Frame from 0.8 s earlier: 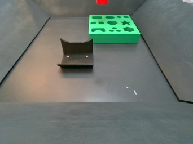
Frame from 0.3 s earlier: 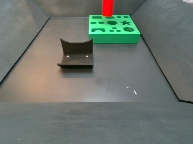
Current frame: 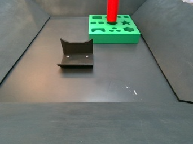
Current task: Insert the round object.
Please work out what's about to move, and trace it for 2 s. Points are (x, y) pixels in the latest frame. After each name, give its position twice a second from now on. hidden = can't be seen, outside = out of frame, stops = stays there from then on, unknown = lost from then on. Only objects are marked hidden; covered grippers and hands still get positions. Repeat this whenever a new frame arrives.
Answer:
red cylinder peg: (113, 10) (114, 12) (113, 12) (114, 13) (114, 14)

